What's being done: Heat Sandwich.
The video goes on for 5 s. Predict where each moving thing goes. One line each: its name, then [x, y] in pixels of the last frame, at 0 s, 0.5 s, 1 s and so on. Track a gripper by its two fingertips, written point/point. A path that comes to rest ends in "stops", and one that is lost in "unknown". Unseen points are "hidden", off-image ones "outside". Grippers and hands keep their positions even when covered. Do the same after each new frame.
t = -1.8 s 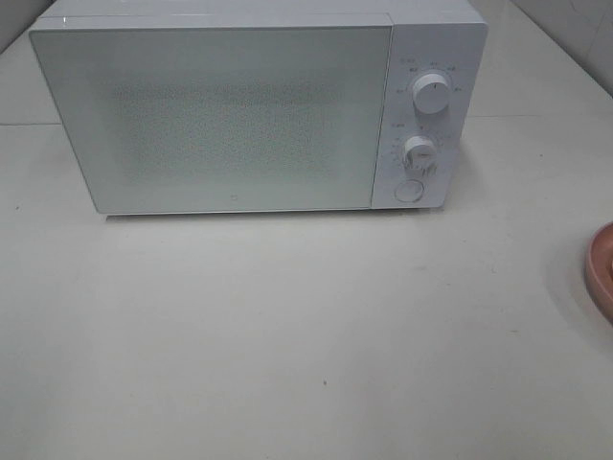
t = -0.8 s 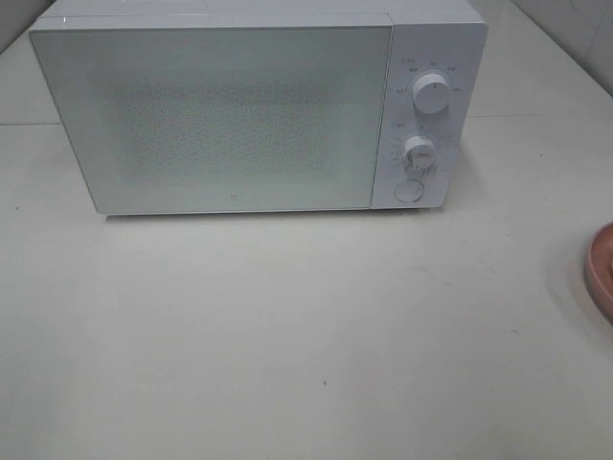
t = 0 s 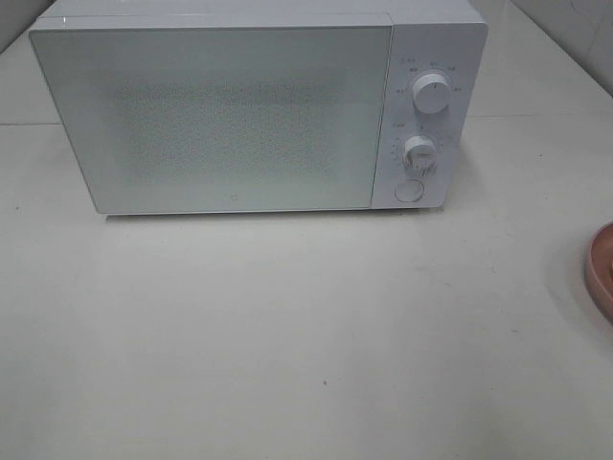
black robot gripper: outside outside outside outside [529, 155]/[536, 151] [497, 180]/[504, 176] [462, 216]/[469, 213] [457, 220]/[464, 218] [474, 207]/[478, 202] [480, 219]/[484, 214] [469, 237]/[472, 231]

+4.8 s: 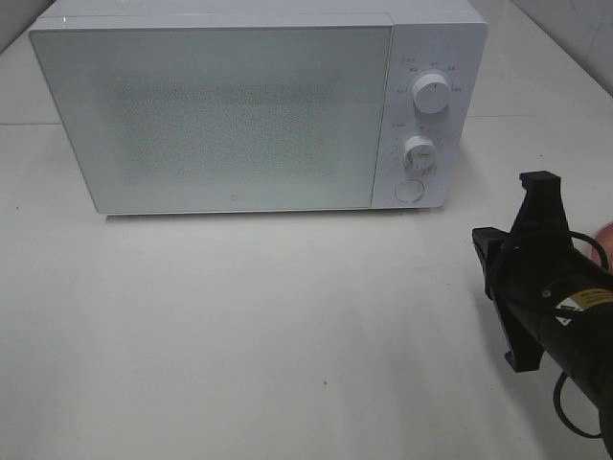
white microwave door: [218, 120] [218, 120] [218, 120] [218, 120] [218, 120] [218, 120] [218, 120] [218, 120] [209, 142] [170, 192] [126, 222]
black robot gripper: [478, 238]/[481, 232] [456, 236]/[459, 230] [434, 234]/[437, 229] [422, 222]/[424, 217] [415, 204]/[417, 199] [409, 196]/[411, 191] [407, 195]/[410, 191] stops

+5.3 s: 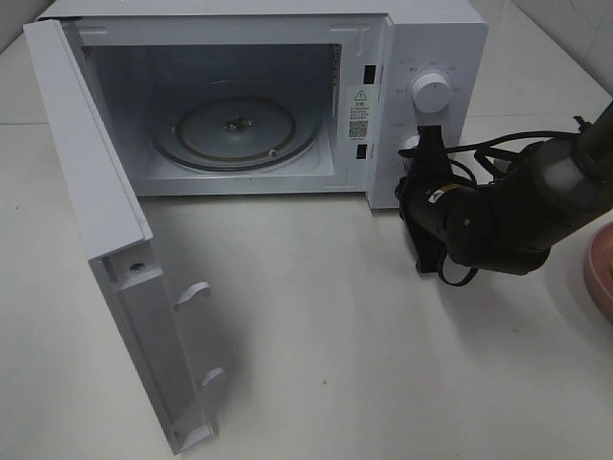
black robot gripper: [405, 193]/[408, 189] [408, 187]/[410, 182] [416, 214]/[435, 180] [427, 247]/[473, 219] [491, 272]/[550, 256] [576, 263]/[611, 244] [578, 276]/[611, 255] [568, 303]/[611, 275] [554, 320]/[611, 286] [557, 325]/[610, 290] [575, 311]/[611, 285]

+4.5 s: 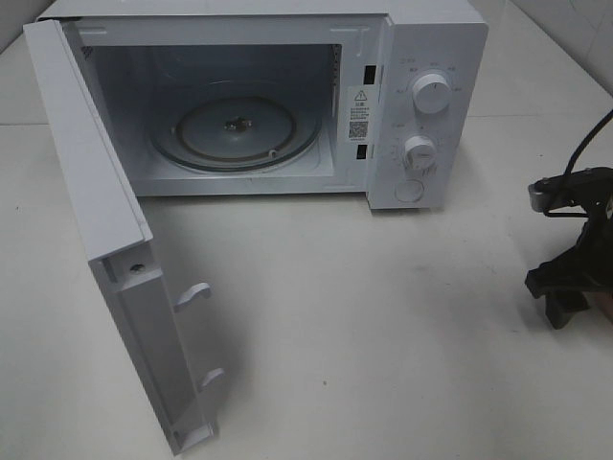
pink plate with sandwich: [607, 272] hidden hidden hidden hidden hidden [584, 250] [524, 247] [451, 253] [381, 261] [350, 253]
black robot gripper: [557, 325]/[610, 290] [575, 311]/[611, 285] [592, 296]/[611, 279] [609, 282]/[611, 273] [595, 282]/[598, 270] [576, 282]/[580, 266] [551, 283]/[556, 263] [499, 288]/[503, 268] [449, 297]/[451, 276] [412, 301]/[412, 280] [395, 289]/[396, 268]

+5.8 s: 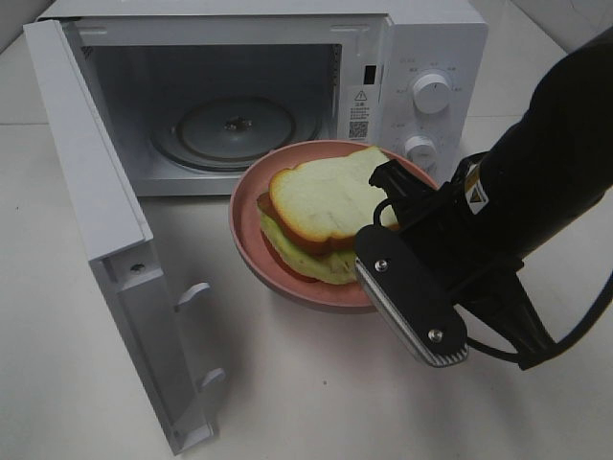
pink plate with sandwich: [337, 224] [310, 207] [275, 184] [250, 173] [241, 157] [237, 139] [235, 129] stops
black robot gripper: [400, 256]/[398, 236] [377, 235]/[376, 216] [334, 210]/[332, 192] [300, 196]/[299, 180] [279, 181]/[278, 166] [266, 166]/[265, 151] [258, 159]/[257, 145] [258, 159]/[257, 145] [258, 158]/[257, 145] [254, 167]/[254, 141] [257, 174]/[257, 133]

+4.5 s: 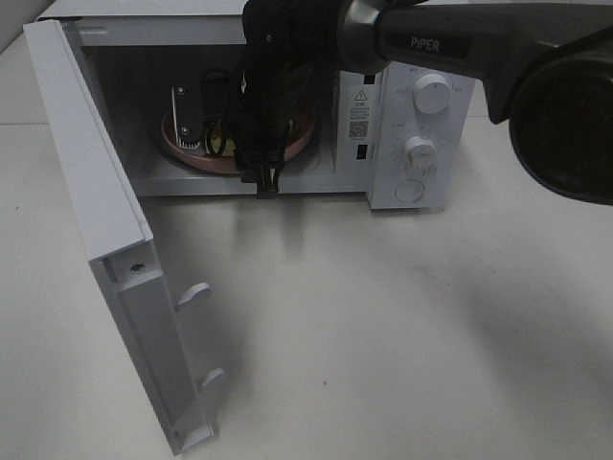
black robot gripper: [254, 167]/[254, 142] [257, 173]/[257, 134] [269, 183]/[270, 127] [289, 196]/[291, 120] [321, 219]/[328, 133] [356, 248]/[371, 154] [392, 266]/[422, 177] [454, 286]/[501, 204] [540, 307]/[606, 237] outside outside

